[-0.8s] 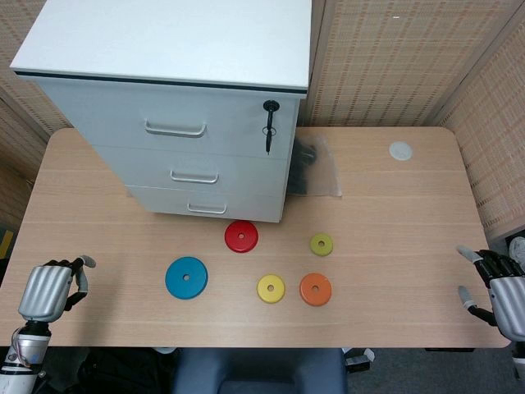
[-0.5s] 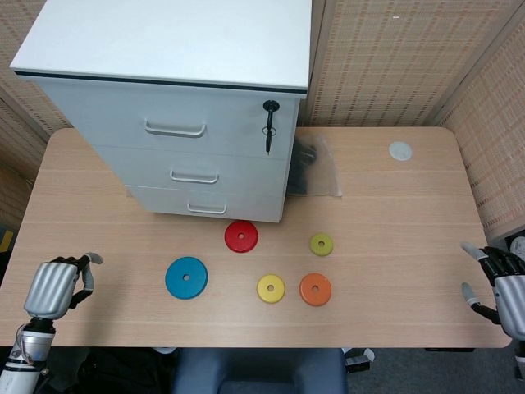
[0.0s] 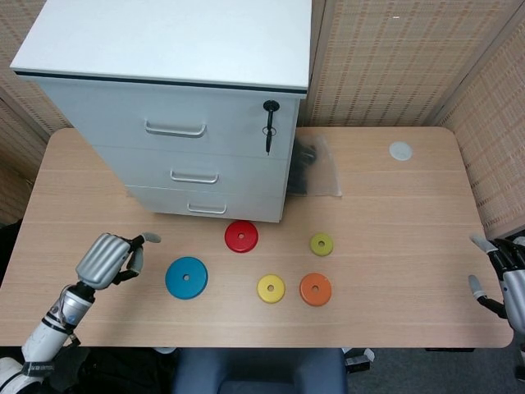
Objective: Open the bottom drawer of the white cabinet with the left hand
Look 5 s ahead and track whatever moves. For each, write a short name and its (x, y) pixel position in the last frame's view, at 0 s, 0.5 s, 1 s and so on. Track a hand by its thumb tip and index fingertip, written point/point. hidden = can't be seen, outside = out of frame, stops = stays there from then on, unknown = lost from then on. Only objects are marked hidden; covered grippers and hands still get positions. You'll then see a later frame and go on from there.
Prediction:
white drawer with metal handle: (208, 202) (208, 202) (208, 202) (208, 203) (207, 207) (205, 212) (205, 217) (203, 222) (202, 226) stops
left robot hand: (139, 249)/(160, 240) (175, 236)/(196, 223) (193, 227)/(214, 211) (195, 226)/(214, 210) (192, 233)/(212, 218) (188, 242)/(209, 228) (187, 251)/(207, 237) (185, 262)/(206, 247) (184, 272)/(205, 259) (182, 282)/(206, 269) (180, 288)/(206, 273)
right robot hand: (472, 276)/(471, 236) (475, 276)/(474, 236) (479, 276)/(479, 236) (481, 276)/(482, 236) (481, 277)/(481, 236) (481, 278)/(482, 238) (482, 279)/(483, 238) (483, 280)/(485, 239) (484, 282)/(487, 240) (485, 284)/(488, 242) (487, 286)/(490, 244)

